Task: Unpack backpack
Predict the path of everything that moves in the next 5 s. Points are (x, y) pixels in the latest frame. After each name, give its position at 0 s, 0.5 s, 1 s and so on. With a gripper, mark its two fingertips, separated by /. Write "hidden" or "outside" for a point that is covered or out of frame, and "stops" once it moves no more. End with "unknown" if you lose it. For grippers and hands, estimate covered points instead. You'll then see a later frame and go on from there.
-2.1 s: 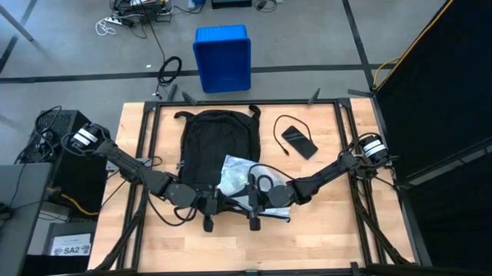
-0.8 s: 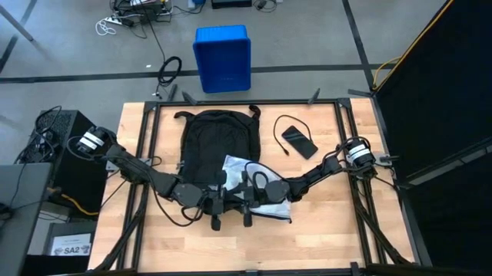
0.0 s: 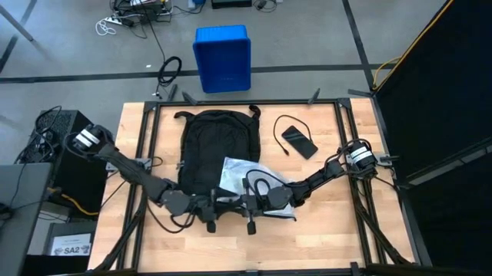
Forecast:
robot's left gripper: (238, 196)/(238, 205) (218, 194)/(216, 205) (218, 194)/(216, 205) (224, 195)/(221, 205) (225, 194)/(225, 195) (225, 195)/(225, 195) (227, 195)/(227, 195) (227, 200)/(224, 208) (235, 203)/(232, 214) (238, 204)/(237, 210) (238, 206)/(238, 208)
robot's right gripper: (223, 209)/(223, 209) (223, 211)/(223, 211) (223, 211)/(223, 211) (223, 210)/(223, 210) (223, 210)/(223, 210) (225, 216)/(225, 216) (236, 219)/(236, 219) (234, 213)/(234, 213) stops

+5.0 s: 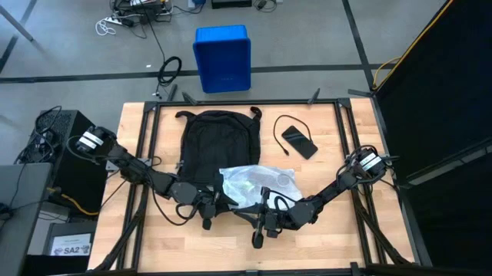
robot's left gripper: (238, 206)/(238, 208) (239, 205)/(237, 209) (239, 206)/(237, 211) (238, 208)/(237, 209) (238, 209)/(238, 209) (238, 206)/(238, 206) (239, 199)/(239, 199) stops
robot's right gripper: (234, 212)/(234, 212) (234, 212)/(234, 212) (234, 212)/(234, 212) (234, 212)/(234, 212) (235, 209)/(235, 209) (236, 217)/(237, 212) (237, 223)/(238, 214) (245, 223)/(246, 219) (245, 221)/(245, 219) (241, 212)/(242, 207) (235, 212)/(239, 201)

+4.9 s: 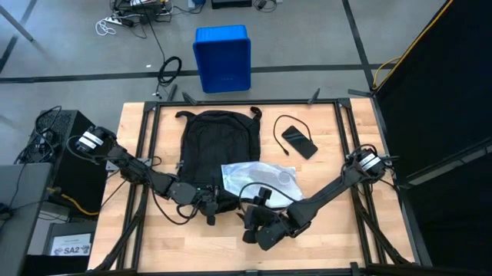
robot's left gripper: (239, 198)/(239, 198) (239, 198)/(239, 198) (239, 198)/(239, 198) (239, 198)/(239, 198) (238, 199)/(238, 199) (233, 205)/(233, 205) (245, 215)/(242, 223) (262, 208)/(260, 216) (260, 204)/(260, 209) (260, 211)/(260, 211) (258, 208)/(258, 208)
robot's right gripper: (237, 211)/(240, 201) (233, 213)/(236, 204) (232, 209)/(233, 203) (239, 208)/(239, 208) (257, 209)/(257, 209) (274, 210)/(274, 210) (271, 204)/(271, 204) stops

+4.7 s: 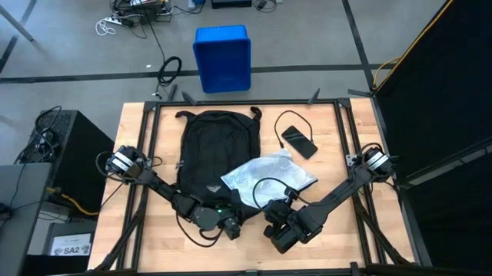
white mesh zipper pouch: (269, 180) (266, 180) (262, 181) (259, 183) (257, 188) (254, 192) (254, 191) (253, 189) (252, 187) (252, 185) (251, 182)
robot's left gripper: (260, 211)/(260, 211) (256, 206)/(256, 206) (247, 207)/(247, 207) (226, 190)/(226, 190) (228, 190)/(228, 190) (230, 194)/(230, 194) (230, 194)/(230, 194) (230, 197)/(230, 197) (231, 195)/(230, 200) (235, 184)/(235, 194) (238, 181)/(239, 192)
robot's right gripper: (269, 205)/(269, 205) (273, 206)/(273, 206) (289, 200)/(289, 200) (313, 201)/(313, 201) (302, 219)/(305, 214) (270, 218)/(272, 210) (247, 214)/(249, 206) (250, 193)/(252, 188) (249, 179)/(249, 179) stops

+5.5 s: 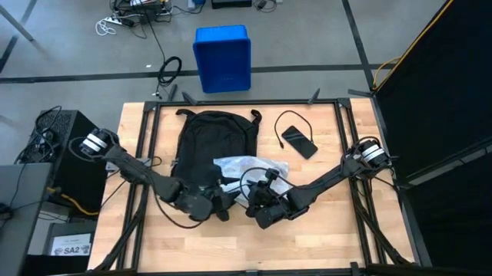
white mesh zipper pouch: (251, 182) (251, 181) (253, 180) (255, 180) (257, 177) (256, 175) (255, 171) stops
robot's left gripper: (241, 179)/(242, 189) (236, 173)/(237, 182) (237, 185)/(237, 187) (248, 181)/(248, 181) (254, 173)/(254, 173) (250, 178)/(250, 178) (249, 179)/(249, 179) (247, 182)/(247, 184) (247, 185)/(247, 187) stops
robot's right gripper: (247, 181)/(247, 181) (246, 181)/(246, 181) (250, 180)/(250, 180) (254, 198)/(255, 193) (255, 197)/(257, 193) (269, 183)/(269, 183) (286, 183)/(286, 183) (290, 183)/(291, 182) (274, 187)/(275, 184) (255, 196)/(257, 189) (248, 211)/(249, 203)

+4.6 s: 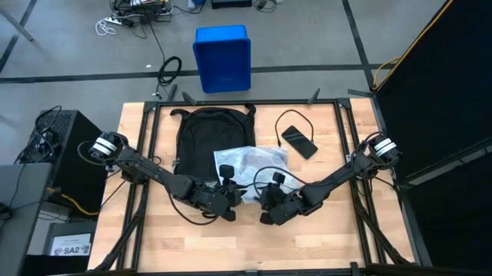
narrow white plastic packet: (268, 193) (268, 194) (268, 194) (269, 194) (275, 204) (277, 197) (279, 182) (285, 159) (292, 151) (289, 153) (287, 154)
robot's right gripper: (255, 197)/(257, 190) (249, 211)/(250, 203) (247, 202)/(248, 195) (248, 198)/(248, 198) (251, 209)/(251, 209) (264, 199)/(264, 199) (256, 177)/(256, 177) (265, 143)/(265, 143) (290, 138)/(290, 138) (305, 146)/(305, 146) (258, 189)/(258, 189)

